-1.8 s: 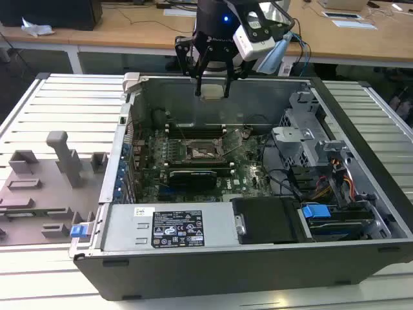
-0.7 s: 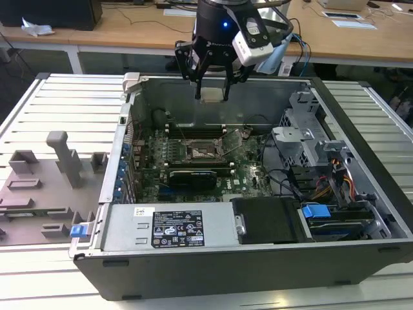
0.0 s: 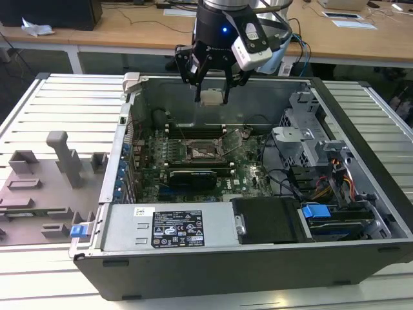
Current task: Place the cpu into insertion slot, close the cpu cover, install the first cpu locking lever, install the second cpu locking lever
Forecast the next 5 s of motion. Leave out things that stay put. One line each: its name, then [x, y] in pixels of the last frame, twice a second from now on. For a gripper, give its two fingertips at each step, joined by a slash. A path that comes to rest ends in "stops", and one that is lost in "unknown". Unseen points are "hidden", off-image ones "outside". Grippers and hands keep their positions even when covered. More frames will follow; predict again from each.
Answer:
silver square CPU: [212, 98] [211, 100] [211, 103] [210, 105] [210, 108] [210, 110] [210, 112] [209, 114] [209, 117] [208, 120] [208, 122]
gripper: [222, 103]/[200, 103] [222, 105]/[200, 104] [222, 108]/[199, 107] [221, 111]/[199, 110] [221, 113]/[199, 112] [221, 115]/[199, 114] [220, 117]/[199, 116] [220, 119]/[199, 119] [219, 122]/[198, 121] [219, 124]/[198, 124] [219, 126]/[198, 126]

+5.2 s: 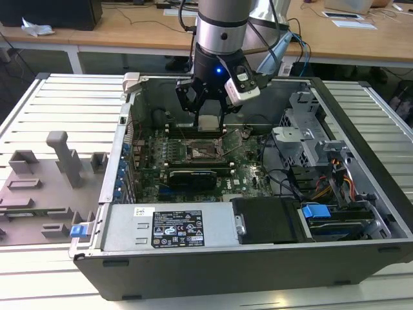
gripper: [218, 127]/[198, 126] [218, 129]/[198, 129] [218, 131]/[198, 130] [218, 132]/[198, 131] [218, 132]/[198, 131] [218, 133]/[199, 131] stops

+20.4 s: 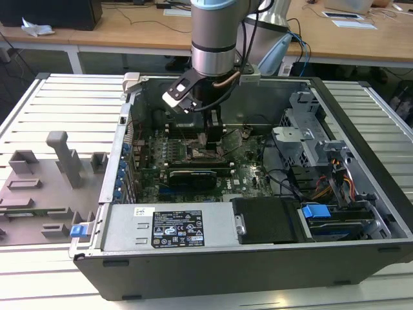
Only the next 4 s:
silver square CPU: [208, 139] [207, 141] [206, 142] [206, 143] [205, 144] [204, 145] stops
gripper: [211, 149]/[209, 136] [209, 150]/[207, 137] [209, 152]/[207, 139] [208, 153]/[206, 140] [206, 154]/[205, 141] stops

